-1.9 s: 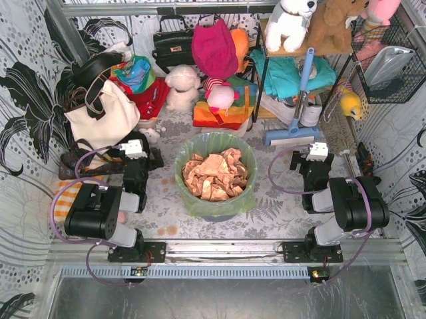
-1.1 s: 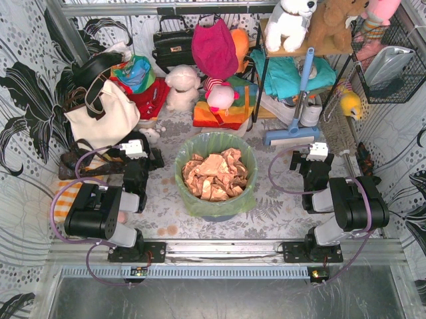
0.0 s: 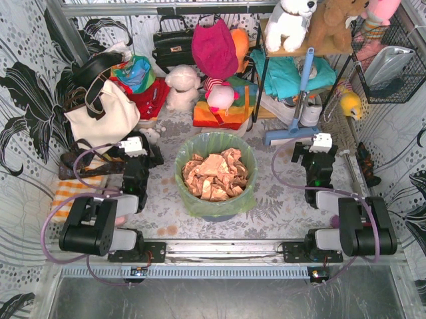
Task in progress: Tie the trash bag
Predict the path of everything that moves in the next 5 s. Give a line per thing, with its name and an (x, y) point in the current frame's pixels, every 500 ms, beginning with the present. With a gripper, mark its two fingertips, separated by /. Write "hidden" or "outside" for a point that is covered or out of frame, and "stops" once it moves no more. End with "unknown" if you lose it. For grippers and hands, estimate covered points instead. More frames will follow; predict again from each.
robot's left gripper: (136, 148)/(158, 146) (130, 136)/(152, 126) (135, 138)/(157, 129) (155, 153)/(174, 150) (165, 169)/(175, 168) (178, 174)/(182, 174) (180, 165)/(183, 164) (180, 159)/(183, 159) stops
robot's right gripper: (299, 145)/(322, 147) (293, 127)/(316, 131) (279, 130)/(295, 135) (254, 141)/(266, 141) (245, 155)/(252, 155) (247, 156)/(250, 155) (248, 154)/(252, 154) (270, 144)/(285, 147) (267, 189)/(277, 197) (253, 190)/(258, 195) (249, 195)/(254, 199)

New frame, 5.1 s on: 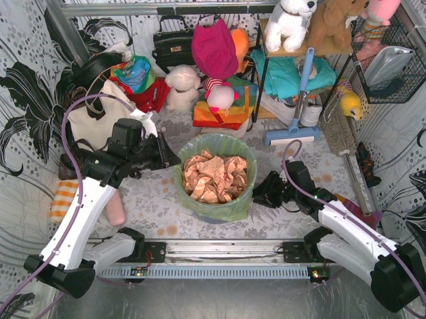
green trash bag with crumpled paper: (215, 177) (213, 177) (213, 176) (213, 175) (214, 172) (213, 167) (218, 163) (225, 160) stops
blue plastic bin: (215, 179) (213, 179) (213, 179) (213, 179) (212, 176) (212, 174) (217, 172) (223, 170) stops
robot's left gripper: (178, 161)/(181, 161) (177, 163)/(179, 163) (176, 164)/(179, 163) (175, 163)/(177, 162) (173, 161)/(175, 161) (173, 160)/(175, 159) (181, 155)/(183, 154) (185, 152)/(192, 150) (160, 162)/(171, 157) (179, 189)/(188, 183) (192, 184)/(192, 183)
robot's right gripper: (248, 195)/(252, 199) (244, 202)/(248, 205) (244, 201)/(245, 201) (248, 192)/(248, 192) (256, 178)/(256, 178) (248, 158)/(248, 158) (239, 139)/(239, 139) (245, 128)/(245, 128) stops

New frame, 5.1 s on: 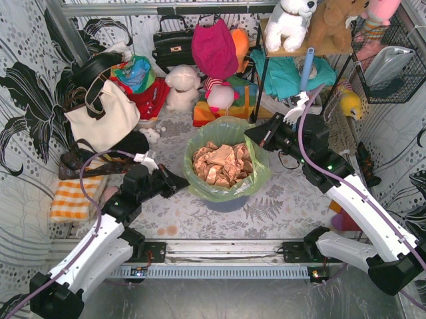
green trash bag with crumpled paper: (227, 159) (224, 156) (222, 153) (220, 150) (224, 151) stops
robot's left gripper: (192, 183)/(192, 183) (183, 169)/(183, 169) (179, 155)/(179, 155) (187, 140)/(187, 140) (193, 130)/(199, 131) (156, 140)/(170, 135) (173, 153)/(183, 147) (180, 145)/(180, 145) (171, 135)/(171, 135) (172, 148)/(182, 143) (181, 146)/(183, 144)
robot's right gripper: (246, 131)/(246, 131) (248, 133)/(248, 133) (247, 128)/(247, 128) (245, 120)/(245, 120) (245, 124)/(245, 124) (247, 125)/(247, 125) (247, 126)/(247, 126) (247, 126)/(247, 126) (251, 126)/(251, 126) stops

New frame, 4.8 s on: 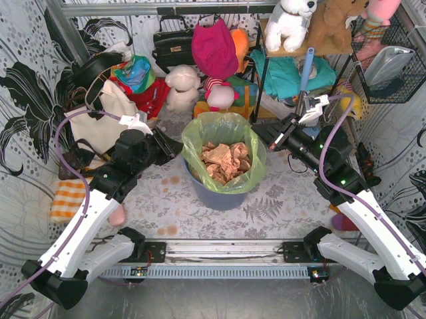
robot's left gripper: (179, 148)/(185, 145) (177, 143)/(179, 142) (171, 144)/(177, 142) (177, 148)/(184, 145) (180, 146)/(180, 146) (178, 136)/(178, 136) (170, 149)/(181, 144) (181, 150)/(184, 149) (176, 148)/(179, 147) (176, 143)/(176, 143) (188, 134)/(188, 134)

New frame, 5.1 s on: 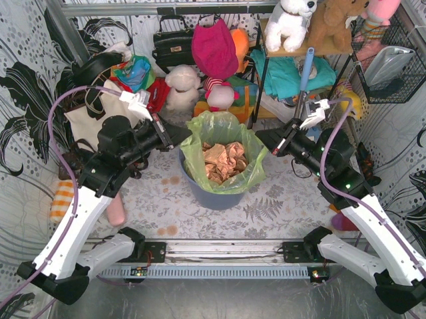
green trash bag with crumpled paper: (223, 153) (224, 154) (224, 154) (222, 154) (224, 154) (224, 154) (225, 154) (225, 154) (223, 153) (216, 149) (201, 153)
blue plastic bin: (217, 167) (217, 167) (217, 167) (217, 167) (217, 167) (217, 167) (217, 167) (217, 167) (217, 167) (215, 169) (198, 181)
robot's left gripper: (192, 131)/(192, 131) (202, 119)/(202, 119) (211, 116)/(211, 116) (213, 116)/(213, 116) (215, 117)/(215, 117) (215, 117)/(215, 117) (215, 118)/(215, 118) (215, 117)/(215, 117) (215, 118)/(215, 118) (198, 114)/(198, 114) (180, 90)/(180, 90)
robot's right gripper: (257, 132)/(257, 132) (264, 140)/(278, 145) (251, 152)/(260, 157) (260, 148)/(264, 151) (254, 149)/(259, 152) (259, 158)/(265, 163) (254, 161)/(257, 163) (258, 163)/(259, 163) (259, 156)/(259, 156) (230, 116)/(230, 116) (235, 86)/(235, 86)

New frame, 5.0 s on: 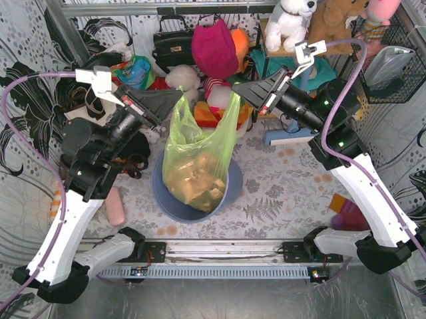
green trash bag with crumpled paper: (200, 155) (221, 134) (221, 130) (221, 126) (222, 125) (223, 123) (220, 118) (221, 124) (221, 124) (222, 121) (226, 122)
blue plastic bin: (196, 183) (221, 155) (222, 151) (222, 148) (222, 148) (222, 148) (222, 148) (222, 148) (222, 148) (221, 148) (224, 156)
robot's left gripper: (181, 90)/(181, 90) (192, 96)/(192, 96) (186, 92)/(197, 94) (191, 105)/(205, 107) (209, 101)/(217, 105) (199, 72)/(209, 74) (202, 57)/(203, 59) (201, 86)/(194, 95) (207, 100)/(214, 109) (211, 87)/(216, 98) (189, 45)/(196, 57)
robot's right gripper: (234, 86)/(234, 86) (234, 91)/(234, 91) (233, 100)/(233, 100) (236, 100)/(236, 100) (232, 88)/(241, 87) (234, 60)/(238, 62) (229, 49)/(231, 49) (244, 85)/(244, 81) (235, 98)/(236, 93) (231, 83)/(231, 77) (247, 54)/(250, 46)

